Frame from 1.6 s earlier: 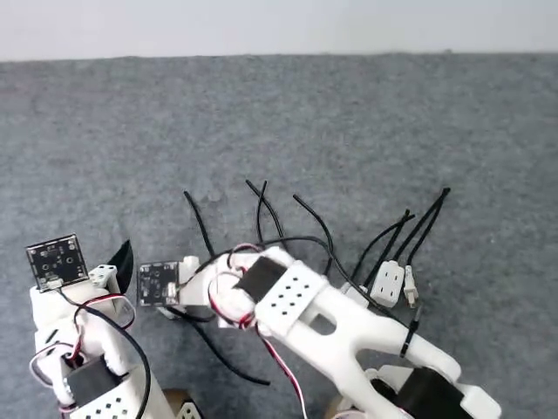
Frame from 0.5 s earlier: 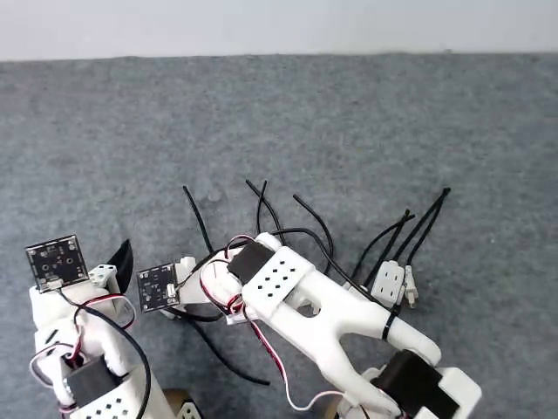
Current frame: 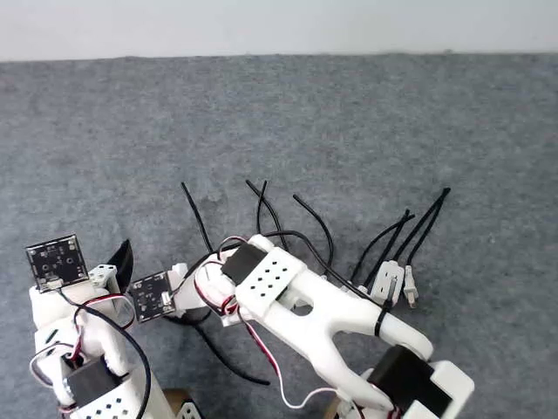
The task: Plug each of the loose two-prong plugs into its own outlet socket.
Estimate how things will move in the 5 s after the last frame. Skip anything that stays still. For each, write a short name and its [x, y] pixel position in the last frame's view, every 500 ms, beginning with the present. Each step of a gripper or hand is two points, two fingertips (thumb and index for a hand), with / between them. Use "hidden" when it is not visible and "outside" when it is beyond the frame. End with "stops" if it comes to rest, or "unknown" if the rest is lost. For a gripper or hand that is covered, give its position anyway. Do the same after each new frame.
white two-prong plug with black cord: [214, 300] [213, 293] [212, 285] [211, 278] hidden hidden hidden hidden [218, 279] [217, 277] [221, 265]
white outlet socket with black cord: [222, 265] [224, 268] [226, 271] [228, 274] hidden hidden hidden hidden [230, 276] stops
left gripper: [68, 253]/[129, 239] [71, 251]/[132, 238] [75, 249]/[135, 237] [78, 247]/[138, 237] [113, 231]/[168, 237] [147, 214]/[199, 237] [173, 200]/[222, 236] [166, 197]/[218, 231] [159, 194]/[214, 226] [149, 201]/[204, 225] [107, 216]/[174, 226]
right gripper: [228, 292]/[225, 278] [225, 286]/[223, 272] [221, 280]/[221, 266] [218, 274]/[220, 260] [209, 265]/[213, 251] [201, 255]/[206, 241] [195, 249]/[202, 235] [201, 256]/[208, 242] [206, 262]/[213, 248] [209, 264]/[215, 250] [223, 258]/[226, 244]

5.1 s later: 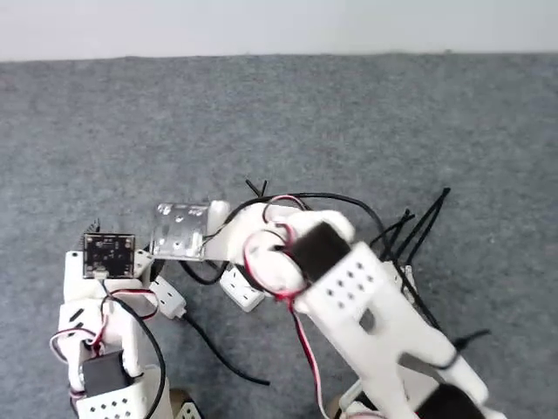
white two-prong plug with black cord: [222, 262] [225, 283] [228, 294] [230, 293] [233, 292] [232, 300] [226, 311] [224, 315] [209, 304] [188, 264] [214, 238]
left gripper: [98, 219]/[167, 226] [95, 220]/[166, 226] [92, 221]/[164, 226] [88, 221]/[160, 224] [85, 221]/[157, 223] [85, 220]/[157, 222] [86, 220]/[157, 222] [87, 222]/[158, 224] [88, 222]/[159, 224] [103, 218]/[171, 226] [157, 207]/[211, 236]
right gripper: [227, 257]/[229, 243] [233, 274]/[230, 261] [238, 284]/[231, 272] [241, 282]/[233, 271] [244, 282]/[236, 270] [244, 287]/[235, 276] [242, 295]/[232, 284] [239, 298]/[231, 287] [223, 290]/[217, 278] [188, 263]/[190, 249] [194, 253]/[200, 239]

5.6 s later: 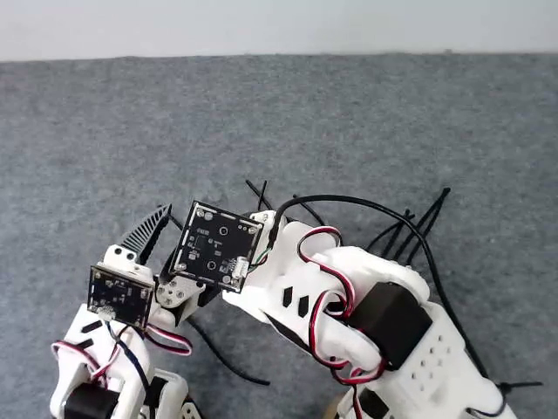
white two-prong plug with black cord: [214, 244] [225, 236] [230, 230] stops
white outlet socket with black cord: [232, 279] [232, 279] [232, 280] [232, 281] [232, 281] [231, 281] [228, 283] [229, 283] [234, 284] [239, 286] [242, 286]
left gripper: [171, 204]/[223, 246] [163, 203]/[218, 239] [154, 204]/[213, 237] [142, 206]/[204, 235] [123, 206]/[189, 225] [99, 208]/[172, 207] [90, 207]/[164, 203] [91, 211]/[166, 204] [101, 233]/[173, 233] [111, 255]/[179, 262] [118, 269]/[184, 280]
right gripper: [197, 255]/[204, 241] [201, 258]/[213, 231] [214, 264]/[231, 234] [228, 273]/[244, 241] [228, 280]/[242, 247] [232, 284]/[246, 253] [232, 283]/[248, 253] [240, 284]/[256, 255] [280, 288]/[301, 264] [320, 292]/[345, 272] [342, 295]/[370, 278]

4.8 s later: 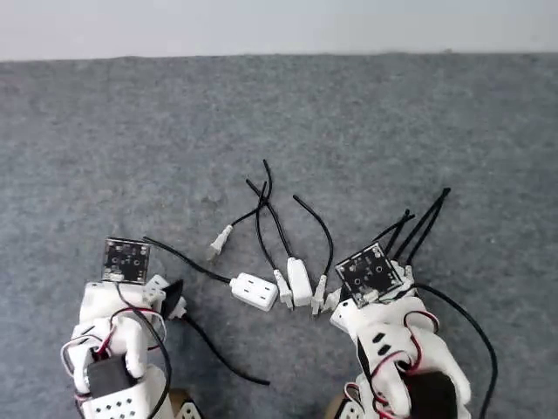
white two-prong plug with black cord: [230, 230] [230, 230] [230, 230] [230, 230] [236, 233] [238, 234] [239, 244] [260, 262] [278, 274] [268, 270] [276, 283]
left gripper: [117, 269]/[183, 279] [119, 270]/[186, 282] [121, 272]/[189, 284] [134, 274]/[201, 297] [145, 277]/[210, 307] stops
human hand: outside outside [237, 283]/[211, 253] [238, 261]/[207, 226] [239, 263]/[218, 239] [241, 258]/[217, 240] [239, 259]/[222, 243] [261, 270]/[255, 252] [279, 278]/[285, 261] [265, 280]/[269, 262] [273, 290]/[278, 272]

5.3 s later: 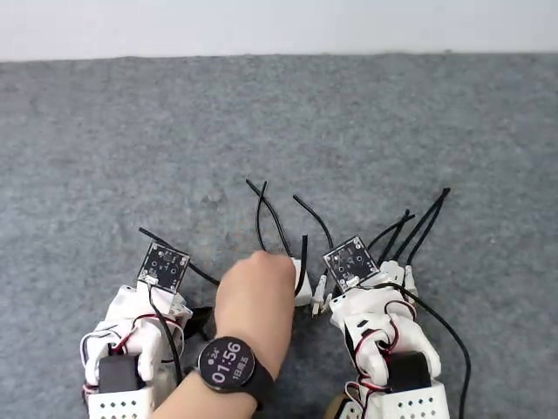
white two-prong plug with black cord: [281, 292] [293, 228] [310, 134] stops
white outlet socket with black cord: [241, 292] [264, 239] [296, 162] [302, 148] stops
left gripper: [148, 278]/[214, 308] [148, 278]/[214, 308] [148, 278]/[214, 308] [148, 278]/[214, 308] [149, 278]/[214, 308] [160, 280]/[223, 313] [187, 285]/[245, 326] [195, 288]/[252, 332] [191, 270]/[244, 316] [176, 253]/[233, 292] [162, 247]/[227, 274]
human hand: [277, 297]/[284, 278] [279, 268]/[278, 246] [281, 223]/[270, 197] outside outside outside outside outside outside outside outside

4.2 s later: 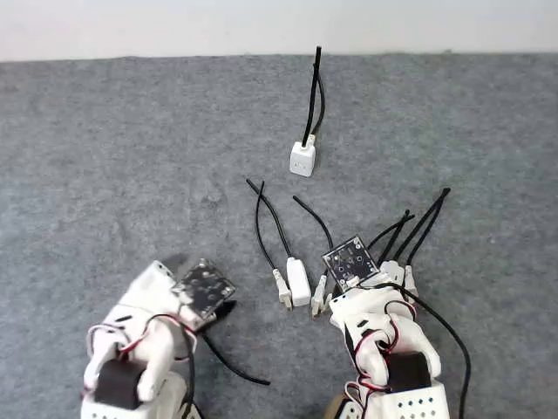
white two-prong plug with black cord: [276, 272] [276, 272] [276, 272] [276, 272] [276, 272] [276, 272] [276, 273] [275, 275] [272, 276] [269, 278] [267, 279]
white outlet socket with black cord: [294, 268] [294, 268] [294, 268] [294, 268] [294, 268] [294, 268] [294, 268] [285, 265] [264, 257] [242, 249] [262, 253]
left gripper: [185, 257]/[236, 302] [170, 251]/[230, 285] [156, 245]/[225, 267] [123, 246]/[196, 248] [81, 251]/[151, 233] [54, 251]/[119, 222] [49, 250]/[113, 219] [50, 249]/[114, 219] [53, 249]/[118, 220] [56, 248]/[122, 221] [58, 248]/[124, 221]
right gripper: [337, 293]/[364, 278] [337, 293]/[365, 277] [338, 292]/[366, 276] [333, 288]/[361, 273] [318, 281]/[346, 266] [298, 280]/[326, 266] [293, 283]/[320, 269] [286, 282]/[311, 268] [270, 276]/[292, 260] [254, 270]/[273, 253] [274, 261]/[292, 242]

